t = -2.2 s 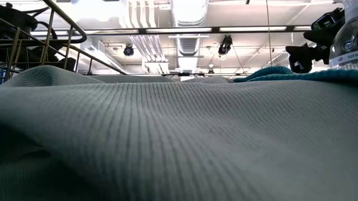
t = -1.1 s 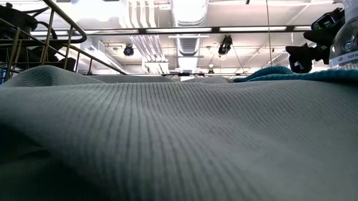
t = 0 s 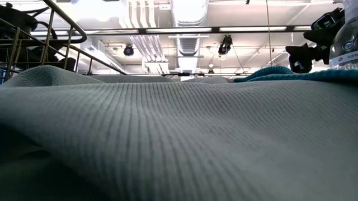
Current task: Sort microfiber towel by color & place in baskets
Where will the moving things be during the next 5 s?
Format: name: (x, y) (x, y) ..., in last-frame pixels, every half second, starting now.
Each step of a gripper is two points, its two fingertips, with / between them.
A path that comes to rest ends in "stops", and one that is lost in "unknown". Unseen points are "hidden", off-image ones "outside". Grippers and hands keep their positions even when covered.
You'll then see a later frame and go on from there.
clear spray bottle: (349, 41) (349, 41) (348, 41) (343, 41) stops
right gripper: (286, 49)/(304, 35) (286, 48)/(303, 35) (285, 47)/(303, 36) (280, 47)/(295, 41) (275, 49)/(285, 42) (274, 47)/(282, 34) (274, 46)/(280, 30) (273, 48)/(278, 32) (272, 50)/(276, 34) (272, 52)/(275, 37) (272, 61)/(274, 45)

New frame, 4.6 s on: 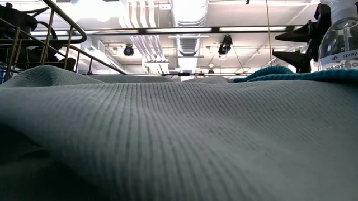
left gripper: (76, 60)/(63, 45) (76, 60)/(63, 45) (76, 60)/(63, 45) (78, 58)/(68, 41) (81, 56)/(73, 37) (83, 59)/(79, 40) (84, 48)/(85, 36) (85, 43)/(88, 34) (88, 45)/(86, 37) (88, 52)/(88, 45) (87, 61)/(91, 54)
right gripper: (272, 53)/(275, 37) (272, 63)/(274, 47) (272, 63)/(274, 47) (272, 63)/(274, 47) (272, 63)/(274, 47) (272, 61)/(274, 45) (278, 55)/(277, 41) (278, 53)/(275, 42) (270, 58)/(267, 50) (264, 67)/(258, 59) (263, 79)/(252, 70)

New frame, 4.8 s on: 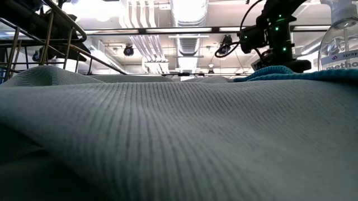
grey towel with blue trim: hidden hidden hidden hidden hidden hidden (215, 76) (199, 68) (189, 57) (189, 48) (189, 40)
left gripper: (87, 60)/(91, 53) (86, 62)/(90, 55) (86, 63)/(90, 58) (86, 64)/(90, 58) (86, 64)/(90, 58) (86, 64)/(90, 58) (94, 55)/(98, 48) (112, 42)/(113, 32) (133, 32)/(132, 21) (152, 25)/(151, 16) (171, 18)/(170, 11)
right gripper: (263, 76)/(252, 66) (264, 83)/(252, 75) (265, 91)/(252, 85) (265, 100)/(254, 96) (262, 102)/(258, 100) (260, 95)/(257, 94) (235, 73)/(233, 70) (206, 47)/(205, 44) (191, 31)/(190, 27) (184, 20)/(183, 16) (177, 9)/(176, 5)

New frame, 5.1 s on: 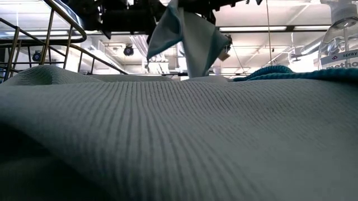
grey towel with blue trim: (189, 38) (173, 38) (157, 39) (134, 38) (101, 36) (68, 35) (47, 36) (46, 42) (45, 47) hidden hidden
left gripper: (175, 17)/(173, 9) (163, 12)/(162, 6) (151, 6)/(150, 2) (144, 3)/(143, 0) outside outside outside outside (27, 36)/(17, 25) (63, 50)/(49, 41) (87, 71)/(77, 68)
right gripper: (175, 7)/(175, 3) (187, 11)/(186, 5) (198, 15)/(197, 8) (206, 19)/(204, 9) (210, 20)/(208, 11) (214, 22)/(211, 12) (217, 24)/(215, 14) (220, 28)/(218, 18) (224, 32)/(222, 22) (227, 34)/(225, 25) (230, 38)/(229, 29)

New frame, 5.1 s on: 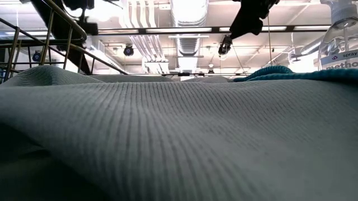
left gripper: (91, 75)/(83, 74) (91, 86)/(78, 85) (92, 92)/(79, 90) (98, 98)/(87, 97) (99, 99)/(90, 98) (95, 98)/(88, 98) (92, 95)/(85, 94) (101, 87)/(94, 86) (117, 86)/(111, 85) (118, 97)/(112, 97) (117, 104)/(111, 103)
right gripper: (230, 39)/(229, 30) (232, 41)/(231, 33) (235, 48)/(235, 40) (240, 58)/(240, 51) (241, 61)/(242, 54) (242, 61)/(242, 54) (242, 61)/(242, 54) (242, 62)/(242, 55) (245, 66)/(245, 59) (248, 71)/(248, 65) (248, 71)/(248, 66)

